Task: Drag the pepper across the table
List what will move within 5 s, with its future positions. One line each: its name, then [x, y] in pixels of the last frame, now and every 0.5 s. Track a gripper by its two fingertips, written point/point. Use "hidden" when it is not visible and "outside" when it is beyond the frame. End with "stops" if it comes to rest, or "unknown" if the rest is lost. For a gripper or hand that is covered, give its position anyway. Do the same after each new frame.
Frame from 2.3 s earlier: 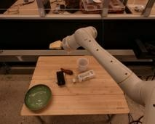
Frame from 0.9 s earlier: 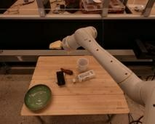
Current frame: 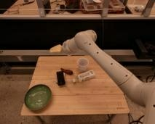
robot's right gripper: [67, 55]/[52, 53] [72, 63]/[59, 70] [73, 64]/[60, 72] [68, 64]/[58, 74] [69, 64]/[60, 74] [71, 61]/[62, 71] [71, 62]/[61, 71] [72, 64]/[63, 73] [73, 64]/[63, 72] [74, 62]/[63, 69] [74, 64]/[67, 69]

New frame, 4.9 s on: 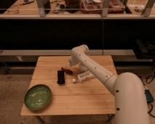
dark red pepper: [68, 71] [68, 71] [68, 71] [67, 71] [67, 71] [68, 71] [69, 73] [72, 78] [76, 84] [80, 91] [85, 97]
white-labelled plastic bottle: [85, 76] [85, 76] [85, 76] [85, 76] [85, 76] [85, 76] [85, 76] [85, 78] [85, 79] [87, 80] [88, 81]
robot's right gripper: [74, 64]/[66, 69] [74, 65]/[66, 70] [72, 67]/[65, 72] [71, 68]/[64, 73] [71, 69]/[64, 74] [70, 70]/[66, 73] [71, 71]/[66, 75] [74, 75]/[70, 79] [79, 82]/[74, 86] [83, 89]/[78, 93] [88, 95]/[83, 99]

